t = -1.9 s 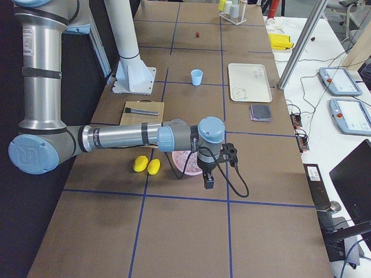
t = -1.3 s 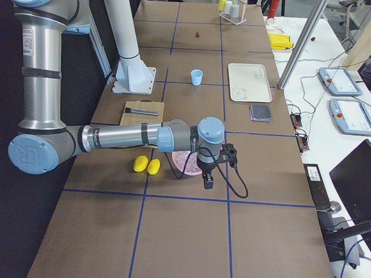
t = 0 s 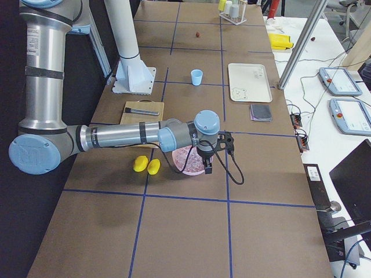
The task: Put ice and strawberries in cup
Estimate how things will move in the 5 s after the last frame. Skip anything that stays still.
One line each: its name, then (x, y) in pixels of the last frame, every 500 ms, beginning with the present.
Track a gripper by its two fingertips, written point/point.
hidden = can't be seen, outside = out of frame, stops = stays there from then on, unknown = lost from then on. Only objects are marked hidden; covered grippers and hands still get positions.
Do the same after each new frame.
right gripper: (209, 174)/(209, 171) (204, 169)/(204, 166) (199, 164)/(199, 161) (198, 163)/(198, 160) (199, 163)/(199, 161) (200, 164)/(200, 161) (200, 165)/(200, 162) (200, 166)/(200, 163) (199, 167)/(200, 164) (199, 166)/(200, 163) (199, 160)/(200, 157)

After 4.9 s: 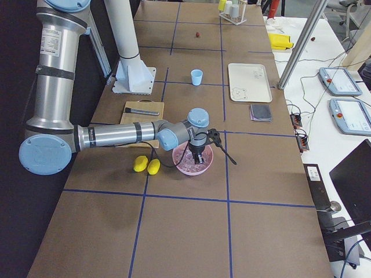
clear ice cube: (199, 162) (200, 148) (203, 116) (204, 87) (201, 78) (198, 70) (196, 70) (196, 72) hidden hidden hidden
right gripper: (199, 164)/(200, 161) (200, 149)/(201, 147) (202, 117)/(204, 115) (203, 87)/(206, 86) (199, 79)/(203, 78) (195, 70)/(200, 71) (194, 70)/(199, 70) (194, 72)/(198, 73) (194, 73)/(199, 74) (194, 80)/(199, 82) (195, 97)/(200, 99)

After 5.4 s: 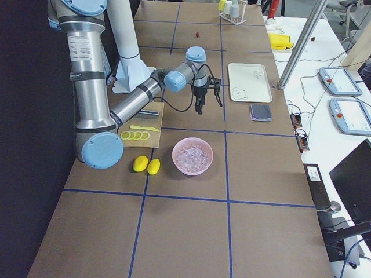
right gripper: (197, 111)/(201, 114) (194, 126)/(197, 129) (192, 141)/(194, 144) (191, 150)/(192, 153) stops

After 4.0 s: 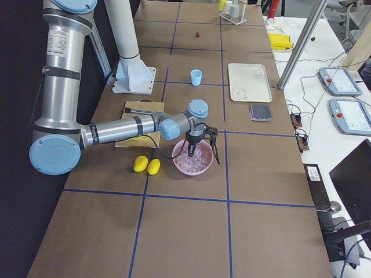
clear ice cube: (191, 156) (190, 155) (190, 154) (190, 153) (193, 133) (196, 112) (197, 93) (194, 76) (193, 67) hidden hidden
right gripper: (191, 154)/(190, 157) (190, 153)/(190, 156) (190, 152)/(190, 155) (190, 151)/(190, 154) (192, 132)/(193, 134) (194, 112)/(197, 114) (195, 93)/(199, 94) (192, 75)/(196, 76) (191, 68)/(195, 69) (191, 72)/(195, 73) (195, 76)/(199, 78)

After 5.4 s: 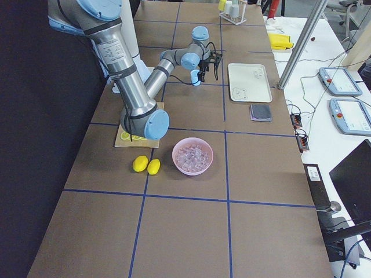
right gripper: (199, 80)/(203, 82) (200, 104)/(203, 107) (201, 129)/(203, 132) (202, 149)/(202, 152) (201, 152)/(201, 155) (201, 155)/(201, 158) (199, 155)/(199, 159) (199, 154)/(199, 158) (200, 154)/(200, 157) stops

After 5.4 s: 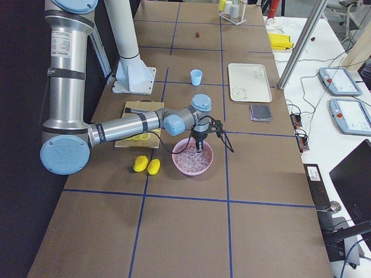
clear ice cube: (200, 151) (200, 121) (199, 92) (198, 82) (197, 77) (195, 74) hidden hidden hidden hidden hidden
right gripper: (200, 150)/(200, 153) (199, 121)/(201, 123) (198, 91)/(202, 93) (196, 81)/(200, 82) (194, 76)/(199, 77) (193, 72)/(198, 73) (197, 74)/(201, 75) (201, 82)/(204, 84) (204, 90)/(208, 92) (207, 95)/(210, 97) (207, 94)/(210, 96)
left gripper: outside outside outside outside outside outside (198, 6)/(198, 4) (198, 18)/(198, 16) (198, 30)/(198, 27) (198, 37)/(198, 35) (198, 37)/(198, 35)

